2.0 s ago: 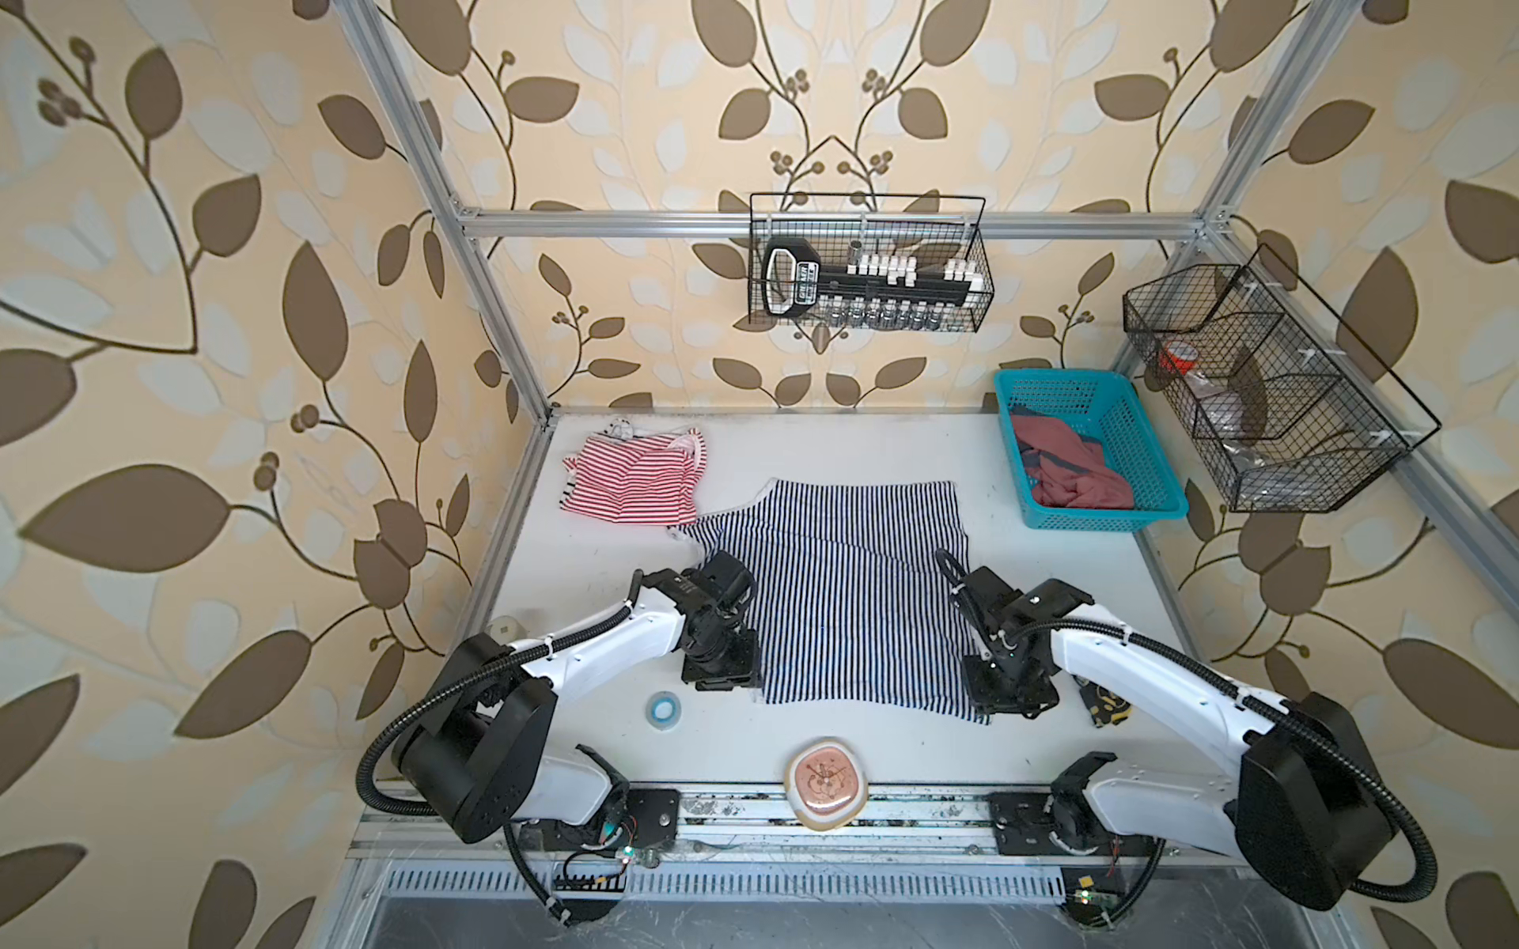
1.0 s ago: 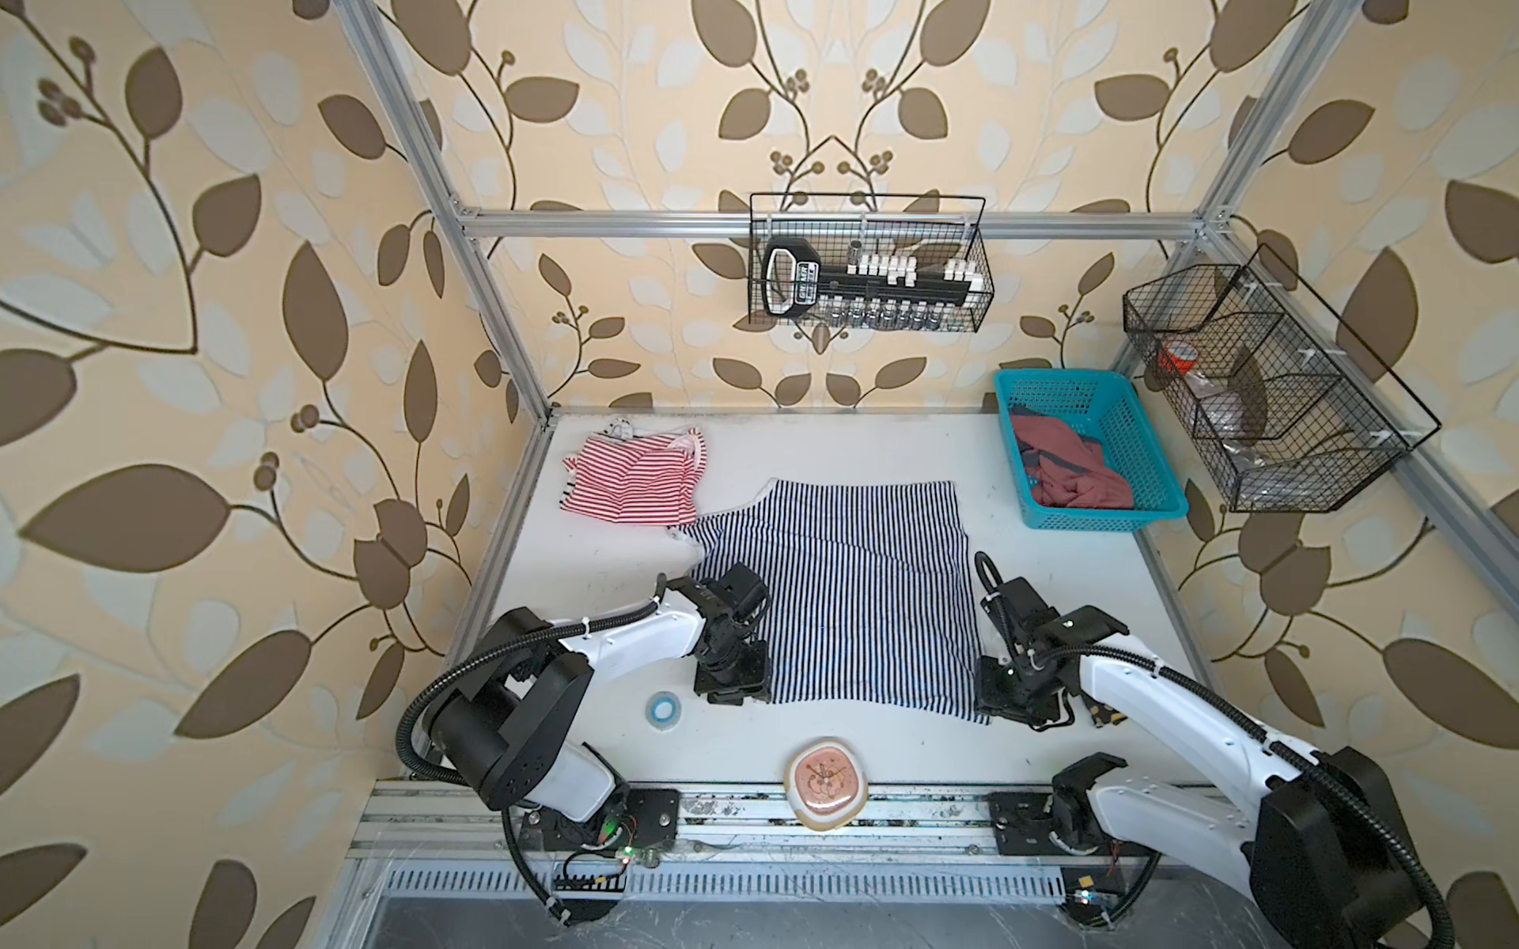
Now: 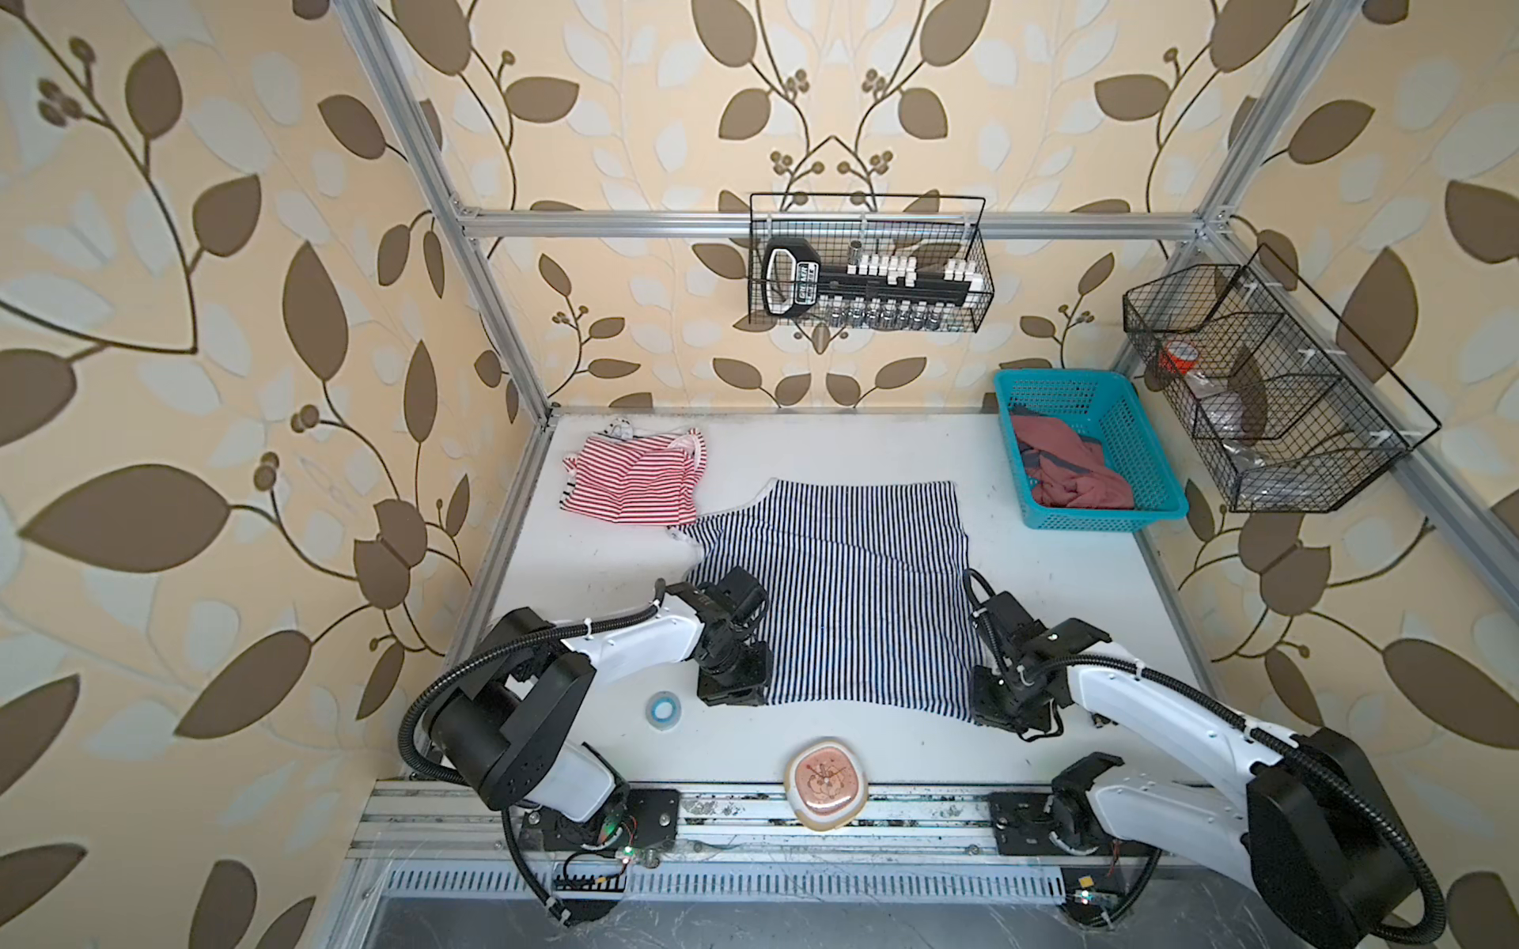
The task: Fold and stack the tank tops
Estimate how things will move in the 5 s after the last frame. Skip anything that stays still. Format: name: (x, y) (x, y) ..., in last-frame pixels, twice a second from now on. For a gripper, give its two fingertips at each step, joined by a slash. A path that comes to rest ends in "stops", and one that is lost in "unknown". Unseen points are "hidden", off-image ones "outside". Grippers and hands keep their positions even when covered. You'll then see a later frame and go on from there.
left gripper: (767, 700)/(769, 695) (759, 698)/(762, 693) (765, 679)/(767, 674) (769, 657)/(772, 652) (769, 637)/(771, 632) (769, 621)/(771, 616) (772, 610)/(774, 605) (771, 607)/(775, 598) (765, 592)/(772, 580) (752, 588)/(762, 577) (723, 639)/(738, 628)
right gripper: (978, 719)/(976, 714) (978, 719)/(976, 714) (980, 688)/(977, 684) (976, 662)/(974, 657) (971, 637)/(968, 632) (971, 623)/(968, 618) (968, 615)/(966, 611) (969, 613)/(964, 604) (970, 608)/(963, 594) (952, 613)/(945, 599) (934, 626)/(928, 616)

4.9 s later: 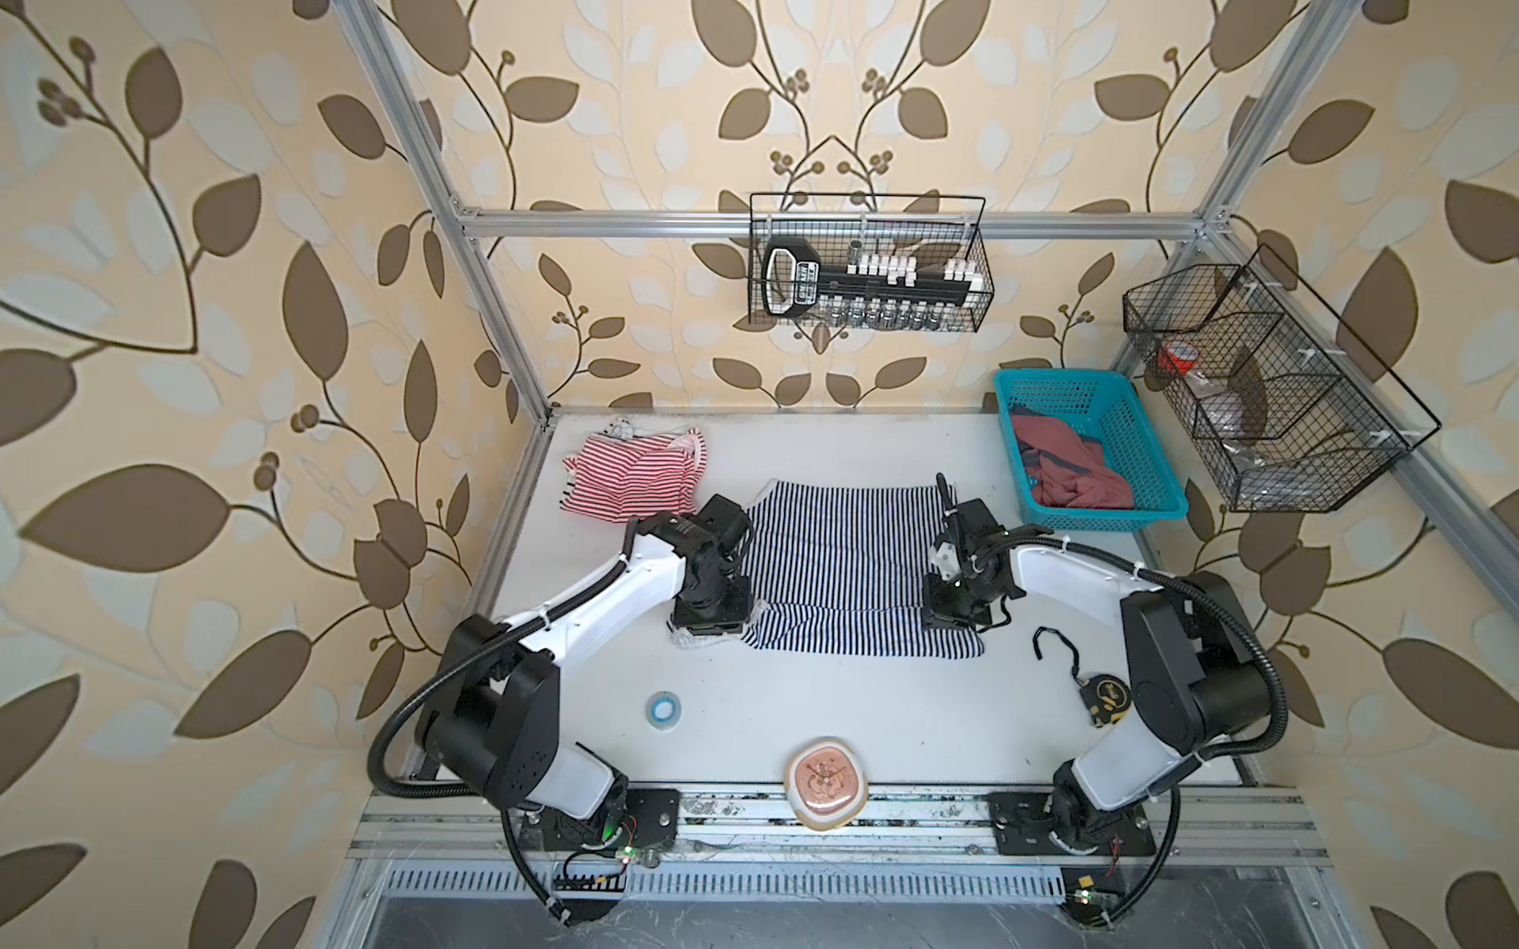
left gripper: (731, 636)/(745, 624) (691, 652)/(710, 643) (679, 650)/(691, 645) (665, 645)/(672, 642) (643, 636)/(653, 633) (636, 626)/(657, 619) (646, 636)/(665, 629) (643, 640)/(652, 637) (635, 628)/(652, 622) (683, 597)/(704, 589) (743, 590)/(761, 579)

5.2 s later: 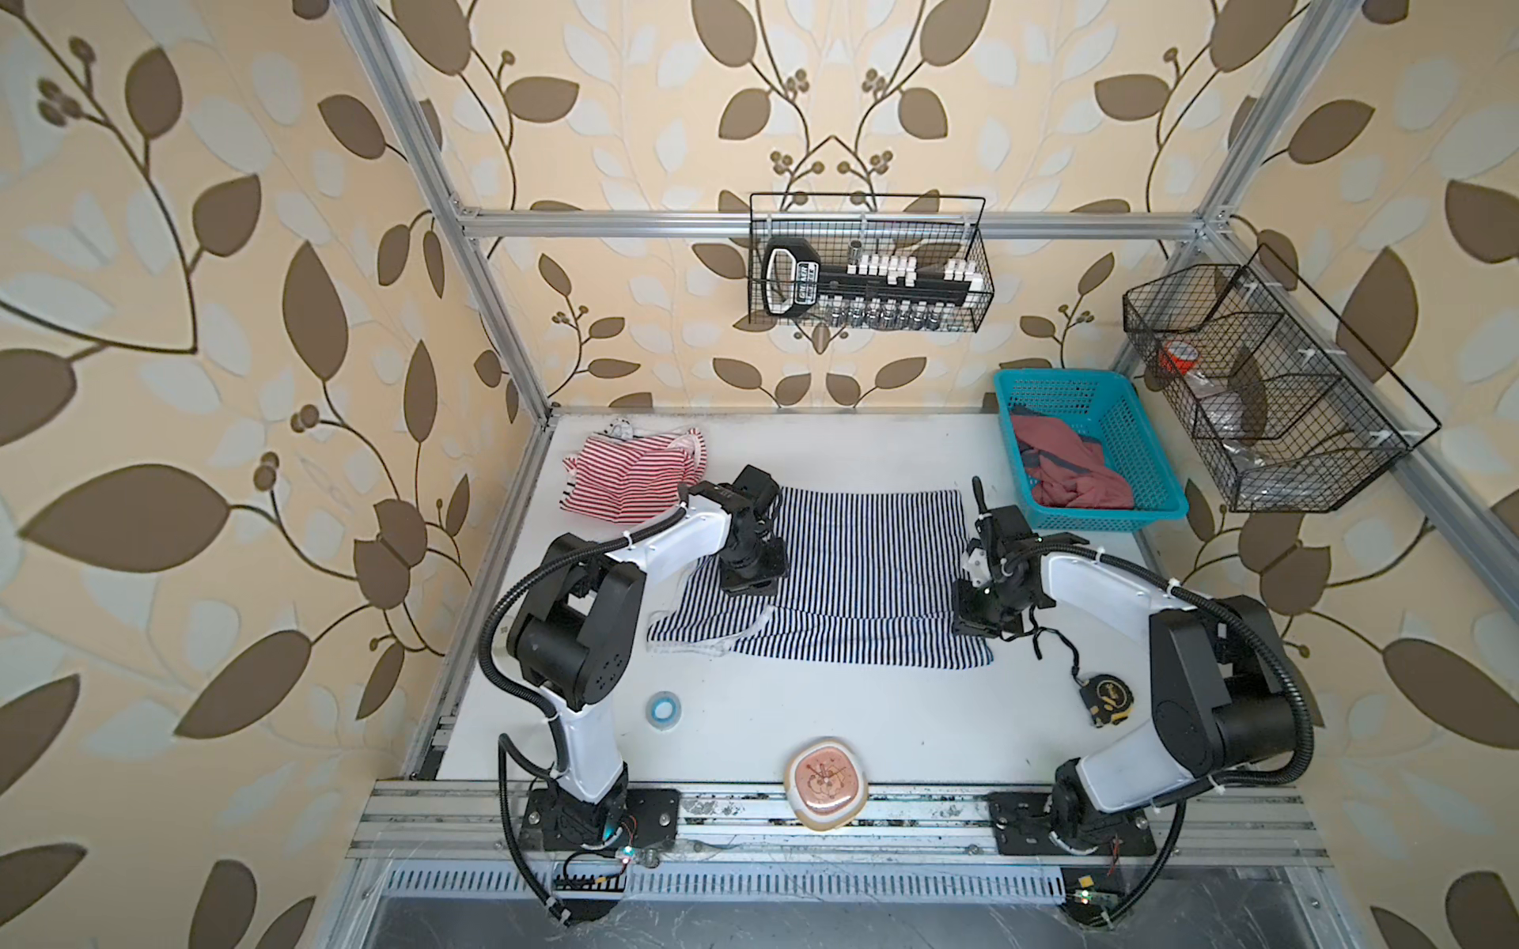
left gripper: (759, 595)/(776, 584) (767, 614)/(774, 610) (755, 629)/(759, 624) (751, 637)/(756, 632) (761, 574)/(774, 563) (757, 523)/(770, 511) (749, 510)/(760, 498) stops
right gripper: (959, 636)/(952, 624) (954, 636)/(952, 631) (949, 636)/(947, 631) (947, 642)/(945, 635) (951, 601)/(945, 588) (955, 544)/(948, 530) (947, 527)/(940, 513) (942, 510)/(935, 498) stops

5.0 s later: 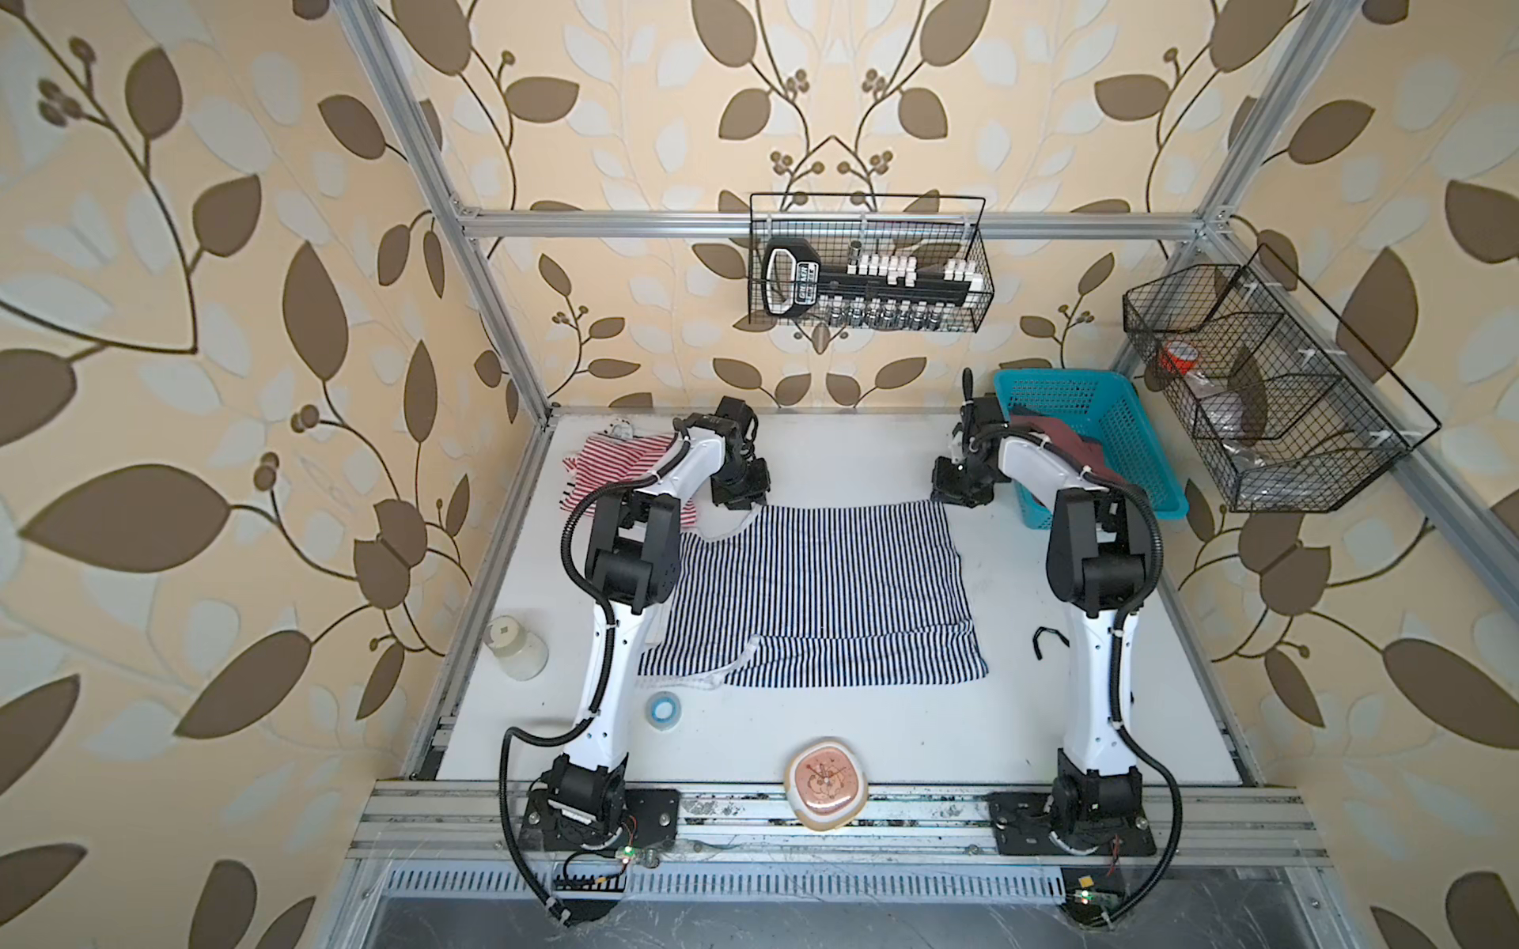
left gripper: (759, 508)/(767, 501) (760, 505)/(763, 503) (757, 511)/(759, 509) (753, 523)/(756, 521) (751, 537)/(754, 535) (750, 554)/(752, 551) (747, 571)/(750, 568) (738, 578)/(747, 571) (714, 527)/(731, 520) (695, 531)/(714, 531) (690, 539)/(705, 538)
right gripper: (935, 503)/(930, 496) (933, 501)/(930, 498) (938, 505)/(936, 502) (947, 522)/(944, 520) (954, 546)/(952, 543) (962, 568)/(959, 566) (965, 587)/(962, 584) (970, 602)/(965, 594) stops

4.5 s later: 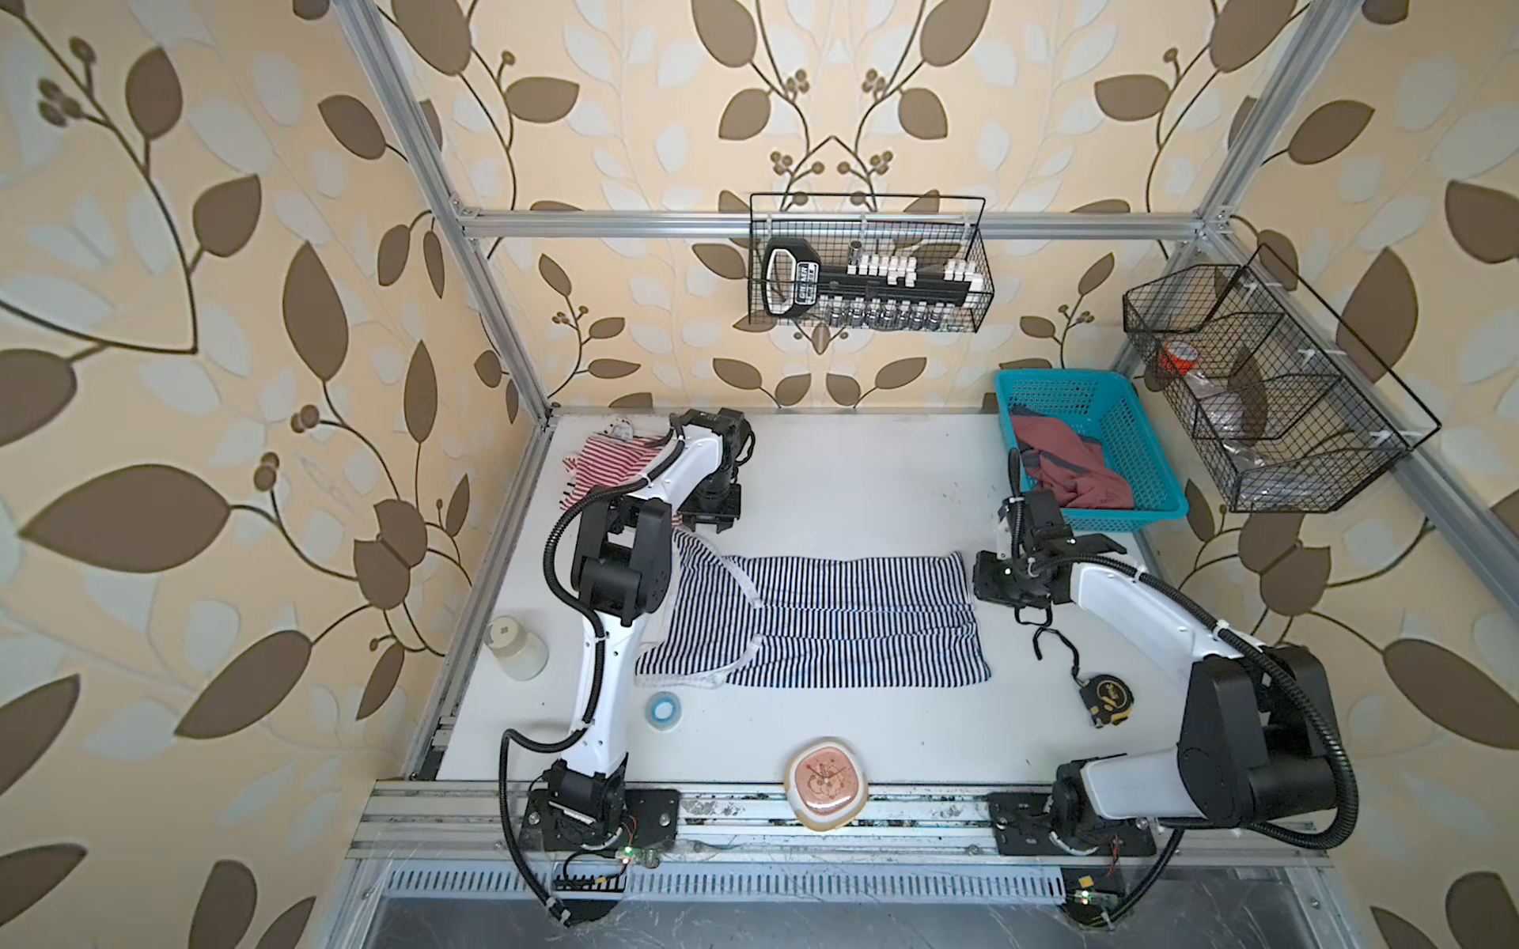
left gripper: (695, 531)/(714, 531) (690, 539)/(705, 538) (684, 546)/(695, 544) (679, 553)/(686, 550) (672, 567)/(681, 565) (666, 575)/(677, 571) (668, 558)/(687, 551) (676, 562)/(695, 555) (670, 566)/(689, 559) (671, 573)/(688, 568) (681, 555)/(700, 548)
right gripper: (978, 600)/(973, 586) (977, 601)/(972, 587) (976, 602)/(972, 588) (976, 603)/(971, 588) (976, 604)/(971, 590) (975, 605)/(970, 591) (973, 607)/(968, 593) (972, 608)/(968, 594) (971, 609)/(966, 595) (962, 607)/(957, 593) (938, 600)/(930, 586)

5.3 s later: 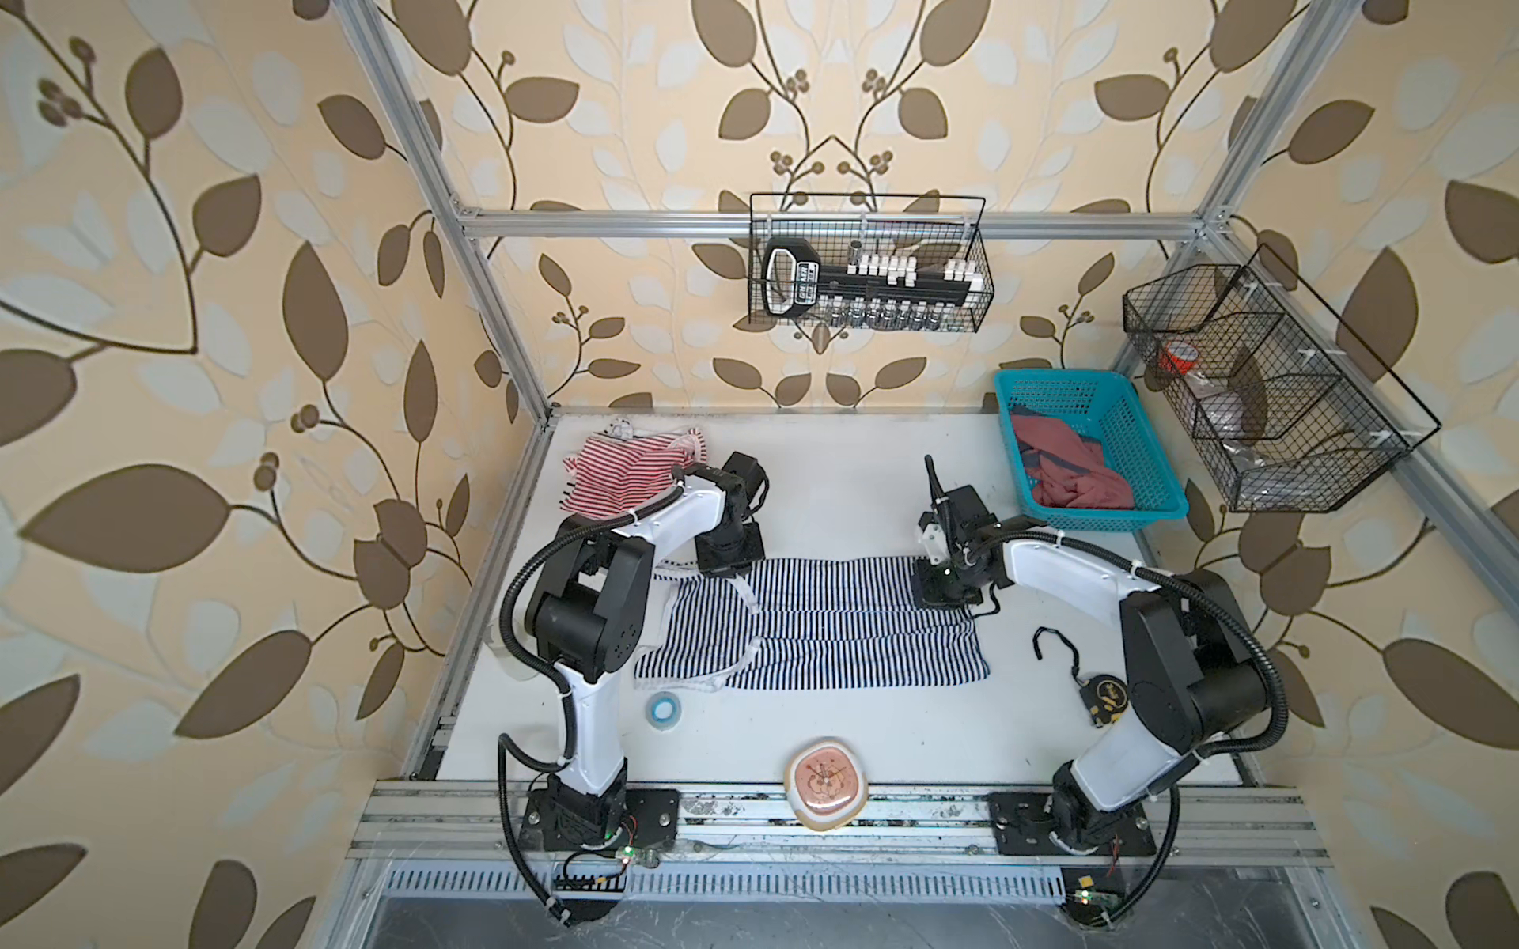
navy and white striped tank top: (819, 624) (824, 612) (852, 595) (865, 595) (861, 599) (850, 601) (845, 600) (845, 600) (835, 599) stops
left gripper: (729, 577)/(743, 569) (743, 565)/(750, 560) (790, 529)/(797, 527) (824, 508)/(831, 504) (849, 499)/(855, 494) (862, 495)/(868, 489) (866, 470)/(876, 458) (807, 510)/(819, 498) (770, 587)/(780, 574) (748, 651)/(757, 637) (752, 684)/(762, 671)
right gripper: (923, 607)/(916, 595) (935, 619)/(933, 614) (949, 633)/(947, 629) (936, 660)/(934, 655) (901, 682)/(899, 678) (860, 693)/(857, 687) (840, 664)/(831, 650) (921, 664)/(914, 650) (894, 690)/(889, 680) (891, 701)/(885, 690) (916, 706)/(908, 690)

